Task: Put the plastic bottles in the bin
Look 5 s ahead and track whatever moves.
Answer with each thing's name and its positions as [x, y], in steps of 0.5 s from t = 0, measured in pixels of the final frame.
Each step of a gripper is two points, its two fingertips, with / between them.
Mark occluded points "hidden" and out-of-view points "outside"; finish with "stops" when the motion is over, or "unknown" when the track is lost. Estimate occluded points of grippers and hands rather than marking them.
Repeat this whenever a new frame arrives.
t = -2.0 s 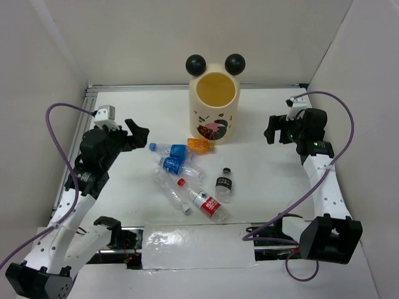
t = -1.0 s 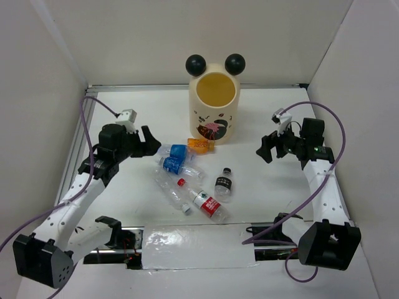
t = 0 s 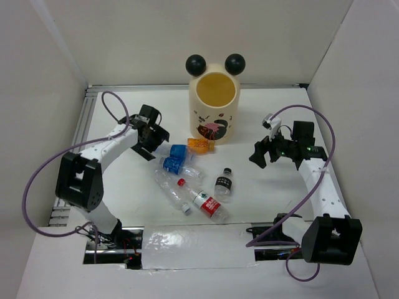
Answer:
blue-label bottle with blue cap: [173, 151] [174, 150] [175, 149] [175, 123] [205, 91] [213, 62] hidden hidden hidden hidden hidden
clear unlabelled bottle: [172, 191] [172, 191] [172, 191] [167, 193] [166, 196] [169, 192] [171, 190] stops
small black-label bottle: [224, 185] [224, 185] [224, 185] [224, 185] [224, 185] [224, 185] [224, 185] [224, 185] [223, 185] [211, 148] [207, 110]
robot's left gripper: [154, 157]/[166, 141] [157, 151]/[165, 139] [162, 144]/[162, 144] [157, 112]/[157, 112] [198, 72]/[198, 72] [205, 50]/[205, 50] [198, 63]/[223, 66] [168, 96]/[195, 95] [141, 181]/[162, 173] [155, 194]/[173, 183] [161, 193]/[178, 182]
robot's right gripper: [250, 158]/[263, 145] [251, 159]/[265, 147] [251, 159]/[265, 147] [251, 159]/[265, 147] [257, 156]/[257, 156] [257, 158]/[259, 157] [251, 174]/[257, 154] [239, 197]/[228, 177] [230, 196]/[215, 183] [219, 177]/[209, 165] [196, 118]/[192, 98]

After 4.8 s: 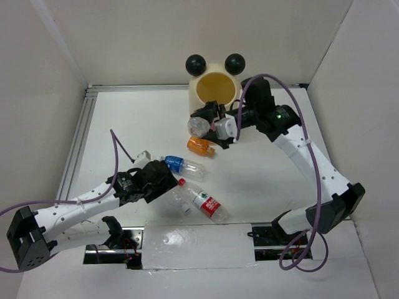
blue-label bottle with white cap: [182, 166] [182, 166] [184, 163] [187, 159] [189, 158] stops
clear unlabelled bottle: [171, 190] [171, 190] [173, 188] [172, 185] [185, 150] [210, 90] [217, 64] hidden hidden hidden hidden
red-label bottle with red cap: [204, 201] [204, 201] [206, 199] [208, 197] [208, 197] [208, 197] [208, 197] [208, 197] [208, 198] [204, 196] [205, 135]
small black-label bottle: [203, 123] [211, 93] hidden hidden hidden hidden hidden hidden hidden hidden hidden
robot's left gripper: [160, 193]/[177, 182] [162, 193]/[179, 181] [165, 193]/[183, 183] [165, 187]/[177, 181] [180, 170]/[193, 168] [212, 64]/[228, 65] [205, 58]/[224, 59] [203, 74]/[228, 78] [141, 142]/[164, 136] [143, 177]/[164, 170] [143, 176]/[159, 163]
robot's right gripper: [197, 135]/[191, 116] [204, 106]/[201, 87] [210, 109]/[206, 83] [230, 123]/[230, 96] [241, 130]/[241, 128] [243, 161]/[244, 158] [244, 170]/[249, 154] [226, 180]/[228, 164] [200, 200]/[209, 187] [196, 200]/[200, 194] [194, 138]/[195, 126]

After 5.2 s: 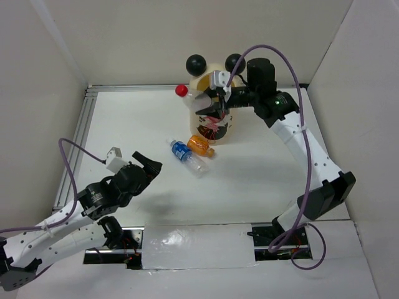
blue-label bottle with white cap: [188, 156] [188, 157] [188, 158] [188, 158] [189, 163] [205, 88] [224, 75] hidden [208, 96] stops
red-label bottle with red cap: [205, 105] [210, 84] [215, 94] [216, 95] [216, 95] [216, 95] hidden hidden [219, 94] stops
small orange bottle: [200, 146] [200, 146] [200, 146] [201, 146] [201, 146] [201, 146] [201, 146] [201, 146] [201, 146] [199, 146] [192, 152]
robot's left gripper: [146, 178]/[160, 163] [164, 177]/[177, 162] [171, 162]/[182, 147] [176, 152]/[186, 143] [176, 148]/[189, 143] [197, 70]/[212, 69] [217, 66]/[234, 69] [198, 68]/[225, 71] [120, 136]/[142, 128] [126, 158]/[148, 150] [127, 161]/[148, 152]
robot's right gripper: [195, 112]/[195, 99] [202, 95]/[200, 72] [216, 102]/[214, 74] [246, 131]/[250, 106] [247, 142]/[250, 127] [245, 147]/[245, 147] [240, 161]/[241, 146] [218, 168]/[219, 150] [201, 159]/[210, 144] [203, 157]/[213, 146] [201, 164]/[205, 156]

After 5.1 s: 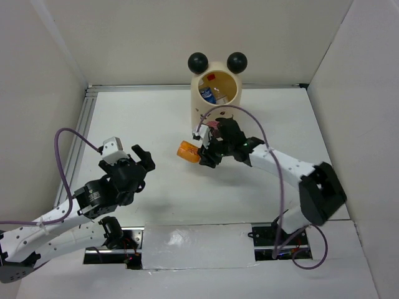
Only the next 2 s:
small orange bottle: [191, 153] [196, 106] [209, 82] [213, 90] [214, 97]
robot's left gripper: [127, 161]/[148, 152] [130, 159]/[151, 150] [132, 159]/[152, 150] [133, 159]/[154, 151] [138, 158]/[158, 150]
robot's right gripper: [200, 163]/[203, 154] [202, 119]/[208, 110] [216, 92]/[223, 84] [212, 96]/[223, 83] [215, 96]/[229, 78]

